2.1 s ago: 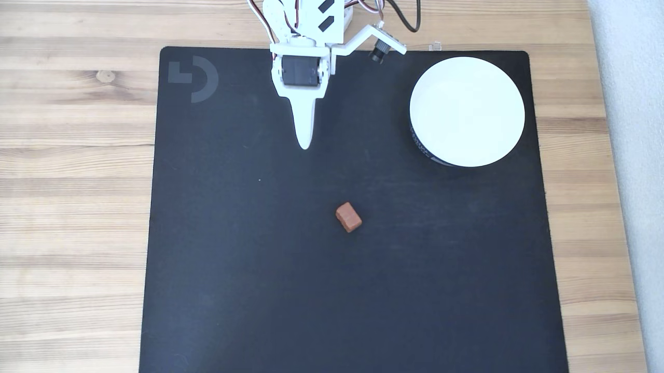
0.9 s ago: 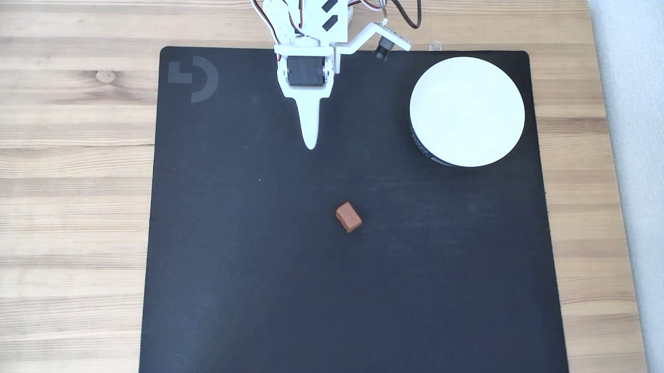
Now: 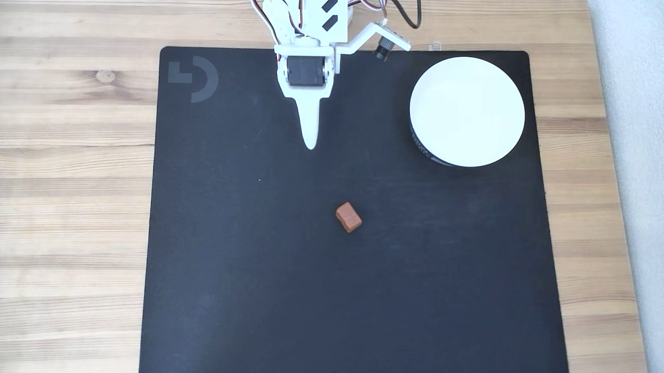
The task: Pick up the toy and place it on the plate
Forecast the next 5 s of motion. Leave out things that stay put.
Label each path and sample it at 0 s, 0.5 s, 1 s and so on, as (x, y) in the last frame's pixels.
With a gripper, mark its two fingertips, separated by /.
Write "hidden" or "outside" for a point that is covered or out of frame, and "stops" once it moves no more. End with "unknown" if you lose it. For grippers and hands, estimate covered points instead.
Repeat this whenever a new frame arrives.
gripper: (312, 149)/(312, 149) (312, 149)/(312, 149) (312, 149)/(312, 149) (312, 149)/(312, 149) (312, 148)/(312, 149) (311, 147)/(311, 147) (311, 136)/(311, 136) (338, 185)/(338, 185) (356, 212)/(356, 213) (362, 224)/(362, 224) (355, 206)/(355, 206)

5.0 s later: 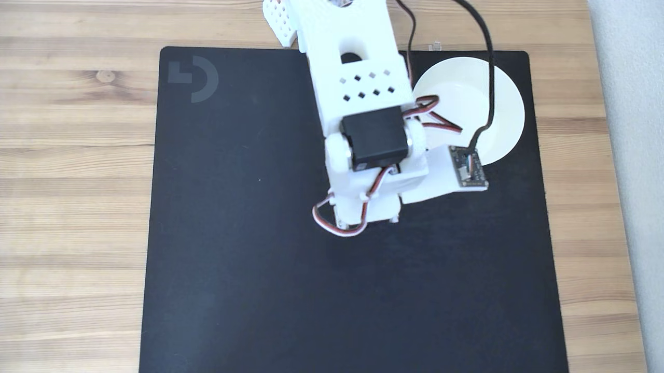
gripper: (355, 206)/(355, 206) (354, 207)/(354, 207) (352, 199)/(357, 241) (353, 199)/(357, 250) (358, 206)/(322, 243) (376, 228)/(331, 254) (368, 212)/(326, 237) (361, 203)/(322, 225) (361, 208)/(323, 230) (363, 213)/(349, 221) (365, 217)/(361, 218)

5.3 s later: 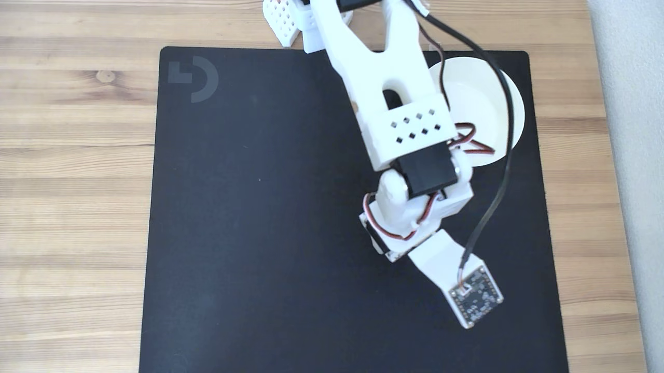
small brown toy block: hidden (447, 190) (499, 129) (481, 100) (449, 111) (433, 122) (440, 125) stops
gripper: (407, 244)/(402, 246) (445, 209)/(440, 211) (529, 135)/(525, 139) (493, 103)/(490, 106) (484, 101)/(482, 105) (484, 104)/(472, 125) (428, 148)/(428, 148) (308, 168)/(308, 168) (302, 150)/(302, 150) stops

